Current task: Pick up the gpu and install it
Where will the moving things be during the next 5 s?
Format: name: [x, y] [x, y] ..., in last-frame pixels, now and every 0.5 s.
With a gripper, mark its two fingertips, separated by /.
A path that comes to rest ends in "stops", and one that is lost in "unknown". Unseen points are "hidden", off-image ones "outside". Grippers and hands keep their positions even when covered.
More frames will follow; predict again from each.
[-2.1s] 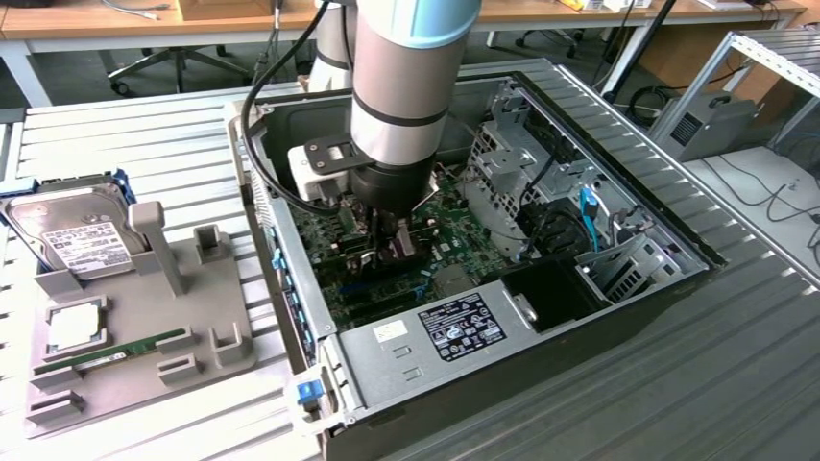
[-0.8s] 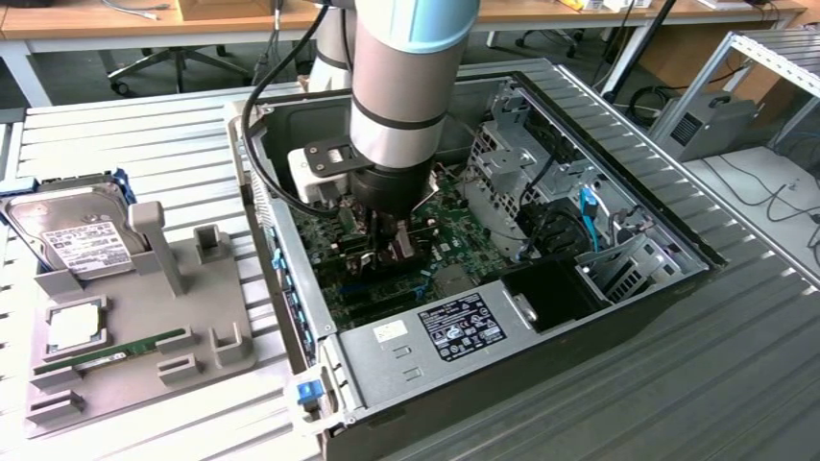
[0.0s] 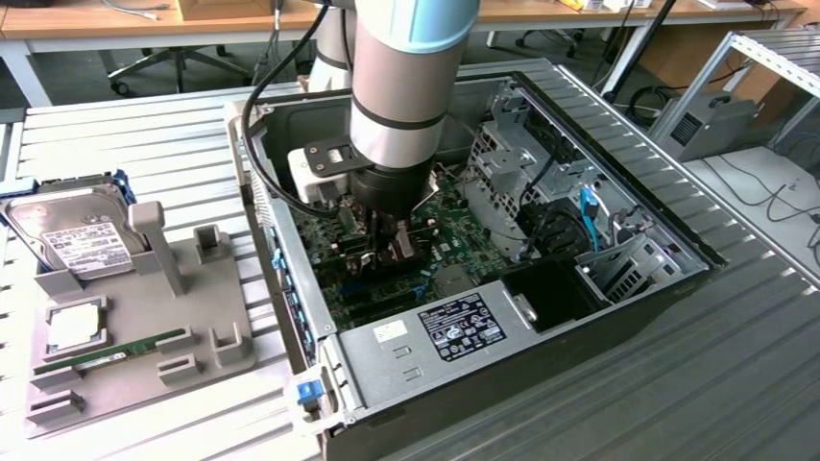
gripper: [372, 250]/[377, 261] [371, 249]/[377, 261] [368, 240]/[381, 269] [369, 234]/[382, 264] [370, 222]/[383, 251] [372, 209]/[385, 239] [373, 195]/[387, 226] [374, 189]/[388, 219] stops

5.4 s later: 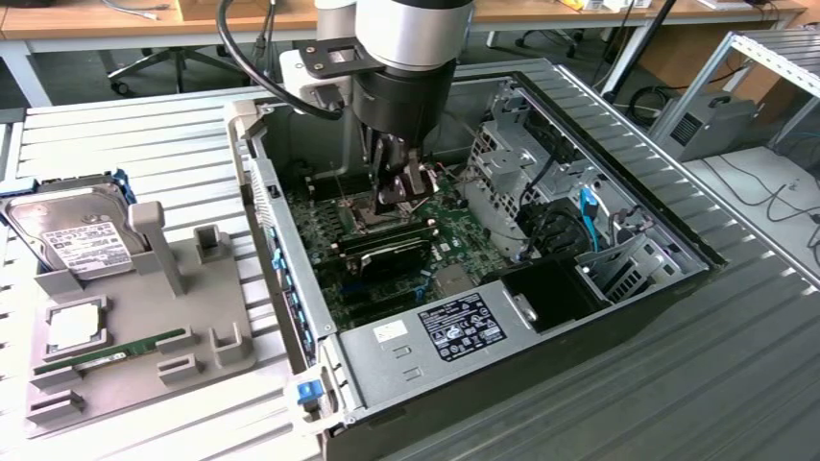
gripper: [379, 201]/[383, 209] [381, 204]/[381, 205] [387, 203]/[387, 204] [386, 208]/[387, 209] [385, 214]/[386, 215] [384, 220]/[384, 221] [383, 226]/[383, 226] [381, 231]/[381, 231] [379, 235]/[380, 235] stops

